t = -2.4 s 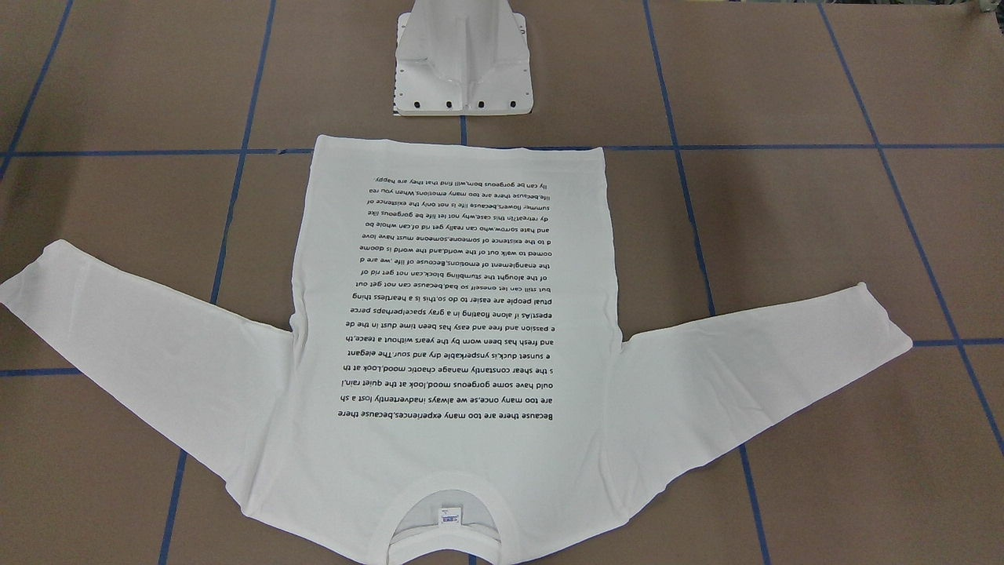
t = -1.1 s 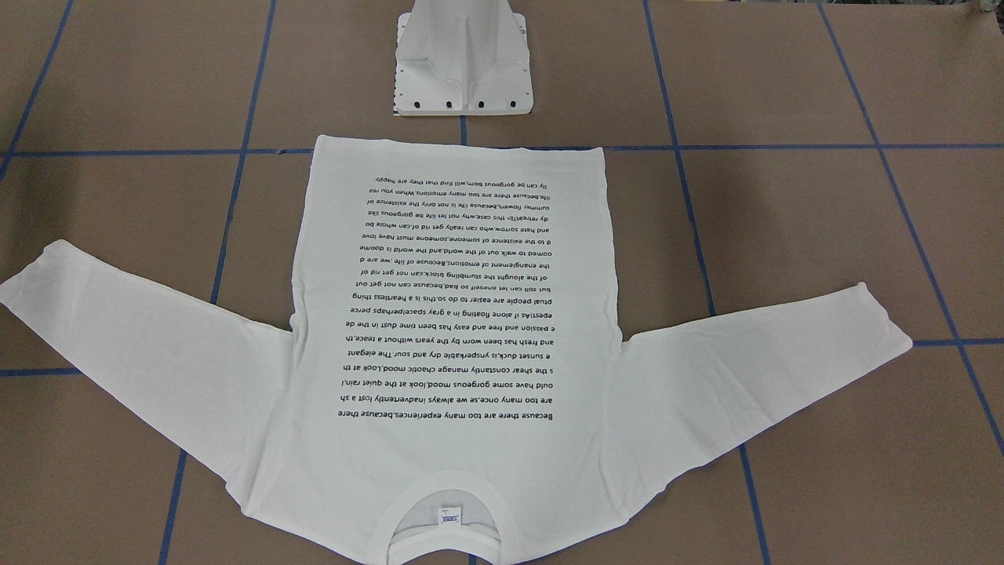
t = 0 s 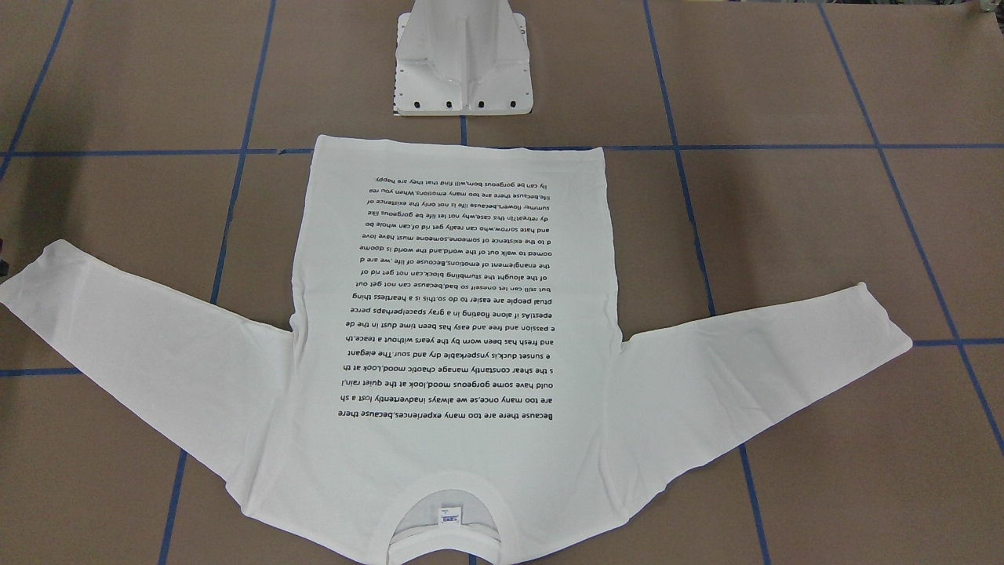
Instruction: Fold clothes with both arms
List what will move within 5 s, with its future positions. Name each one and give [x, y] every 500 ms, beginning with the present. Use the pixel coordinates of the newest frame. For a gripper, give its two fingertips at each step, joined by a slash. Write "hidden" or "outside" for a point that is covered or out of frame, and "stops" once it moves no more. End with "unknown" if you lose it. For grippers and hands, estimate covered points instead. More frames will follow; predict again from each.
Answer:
white long-sleeve printed shirt: [455, 358] [455, 358] [455, 358] [456, 358] [459, 358] [461, 358] [475, 359] [492, 360] [506, 361] stops
robot's right gripper: [4, 272]/outside [34, 281]/outside [34, 282]/outside [32, 285]/outside [24, 298]/[12, 300] [47, 293]/[46, 294] [140, 295]/[139, 295] [305, 328]/[304, 328] [476, 325]/[475, 325] [527, 308]/[526, 308] [552, 286]/[551, 287]

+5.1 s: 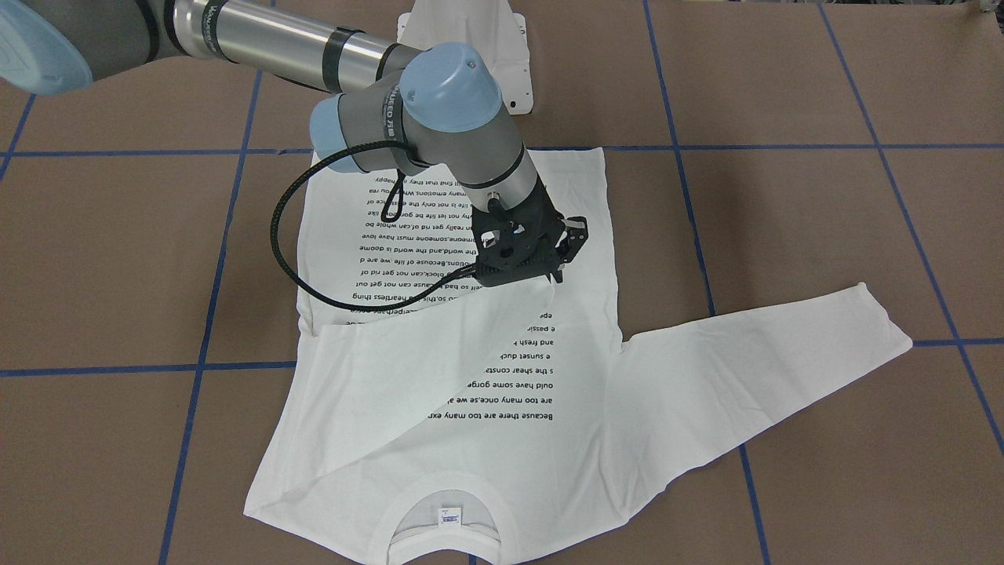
robot's left gripper: outside outside outside outside outside outside outside/[960, 286] [930, 307]/[880, 307] [908, 315]/[861, 318] stops
robot's right gripper: [557, 280]/[555, 280] [567, 264]/[566, 264] [561, 289]/[560, 290] [575, 320]/[574, 321] [604, 296]/[593, 298] [625, 287]/[574, 297] [567, 320]/[503, 325] [392, 351]/[320, 355] [215, 329]/[132, 340] [176, 317]/[90, 330] [177, 315]/[92, 329]

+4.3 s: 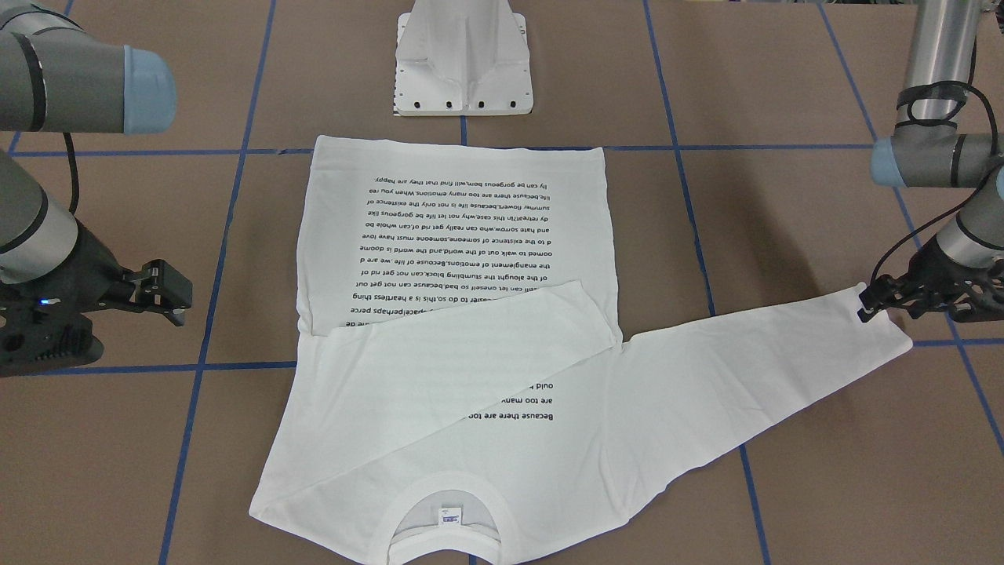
white long-sleeve printed shirt: [511, 361] [511, 361] [511, 361] [511, 361] [511, 361] [505, 361] [498, 361] [491, 361] [474, 357] [460, 354] [455, 352]
robot's left gripper: [907, 314]/[860, 317] [905, 313]/[862, 316] [896, 318]/[870, 320] [886, 320]/[876, 321] [877, 320]/[876, 320] [865, 320]/[865, 320] [793, 311]/[793, 311] [702, 323]/[702, 323] [569, 312]/[568, 313] [403, 294]/[402, 294] [347, 252]/[346, 252]
robot's right gripper: [179, 318]/[94, 331] [176, 316]/[91, 329] [178, 314]/[93, 328] [174, 314]/[88, 328] [162, 317]/[75, 329] [144, 317]/[58, 329] [129, 318]/[44, 330] [75, 320]/outside [20, 318]/outside outside outside

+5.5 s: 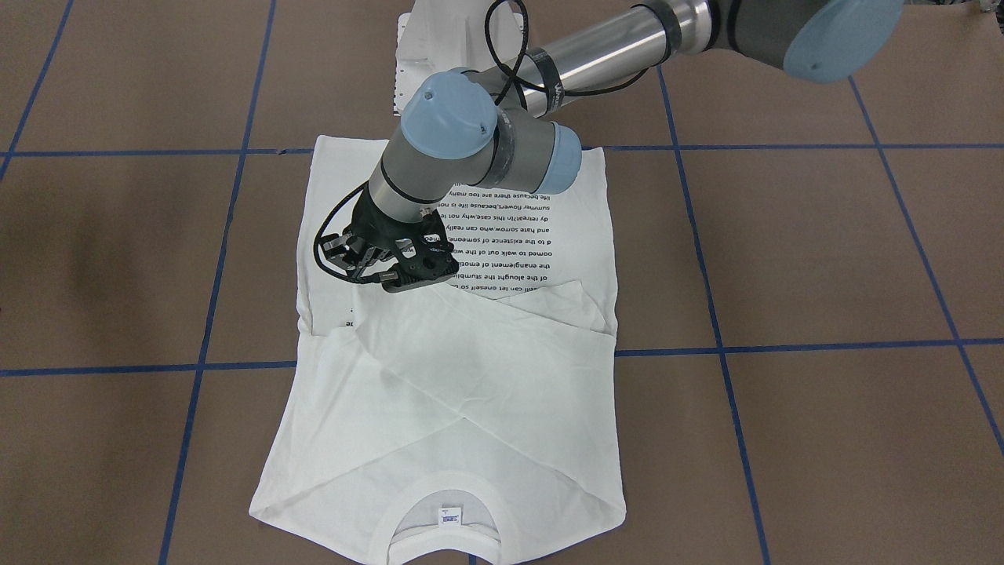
robot's left gripper: [352, 273]/[352, 273] [347, 259]/[345, 259] [361, 251]/[333, 256] [418, 244]/[362, 252] [542, 220]/[488, 218] [629, 194]/[577, 185] [652, 180]/[601, 170] [656, 173]/[604, 163] stops
robot's right gripper: outside outside outside [31, 319]/outside [155, 243]/[94, 247] [252, 187]/[201, 187] [322, 142]/[275, 142] [352, 143]/[307, 142] [351, 148]/[306, 145] [344, 148]/[312, 146] [334, 145]/[321, 144]

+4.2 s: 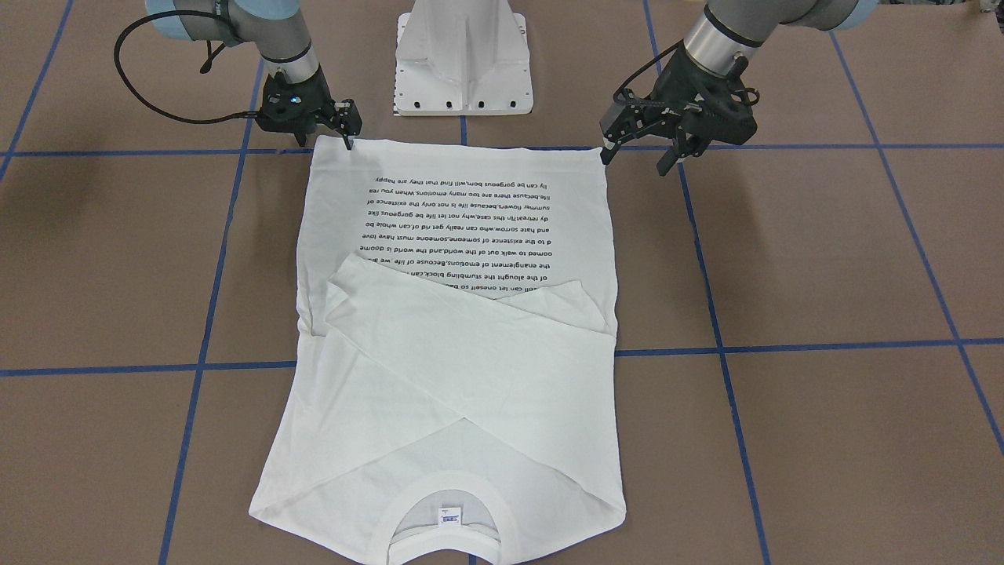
robot's left gripper: [657, 173]/[605, 162] [657, 174]/[606, 163] [657, 174]/[605, 164] [655, 175]/[604, 165] [613, 157]/[566, 156] [604, 154]/[560, 160] [611, 157]/[568, 164] [615, 158]/[574, 166] [611, 155]/[574, 163] [604, 153]/[574, 159] [597, 152]/[574, 157]
robot's right gripper: [349, 148]/[306, 145] [338, 148]/[318, 147] [333, 143]/[323, 142] [333, 138]/[331, 138] [334, 136]/[332, 136] [334, 138]/[333, 138] [333, 140]/[332, 140] [334, 141]/[332, 141] [332, 143]/[330, 143] stops

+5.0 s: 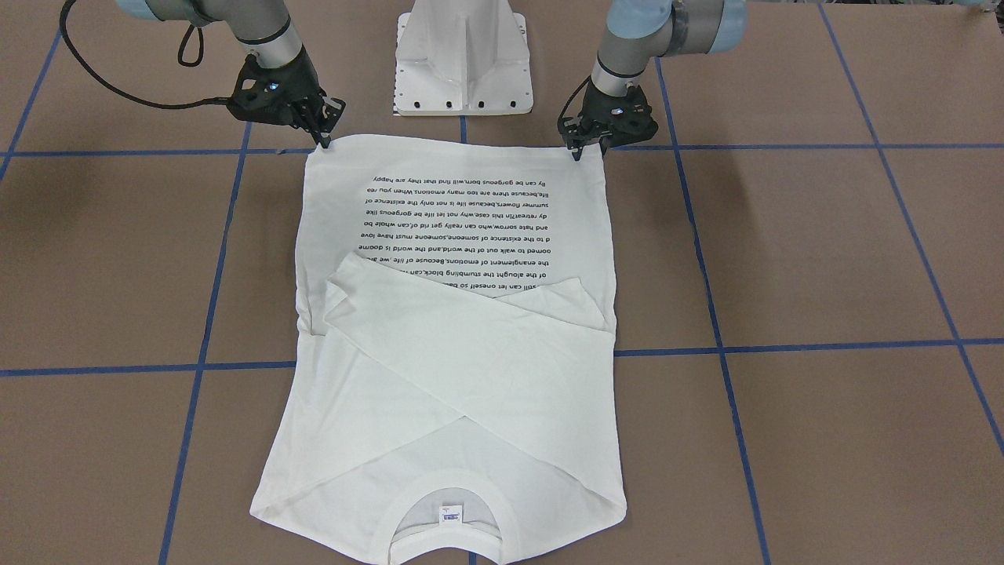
white long-sleeve printed shirt: [449, 350] [449, 350] [449, 350] [449, 349] [454, 333] [464, 294] [467, 256] [471, 223] [476, 252] [480, 281] [483, 302]
robot's left gripper: [597, 152]/[574, 157] [592, 152]/[575, 156] [589, 152]/[575, 155] [582, 154]/[580, 154] [573, 124]/[572, 125] [563, 52]/[561, 52] outside [580, 34]/[578, 35] [621, 127]/[619, 127] [658, 237]/[656, 238] [665, 314]/[663, 314]
robot's right gripper: [326, 146]/[325, 145] [325, 147]/[324, 146] [325, 147]/[324, 147] [326, 146]/[325, 146] [326, 132]/[325, 132] [326, 63]/[325, 63] [311, 19]/[309, 19] [317, 83]/[315, 83] [311, 168]/[309, 168] [314, 273]/[312, 273] [329, 337]/[328, 337]

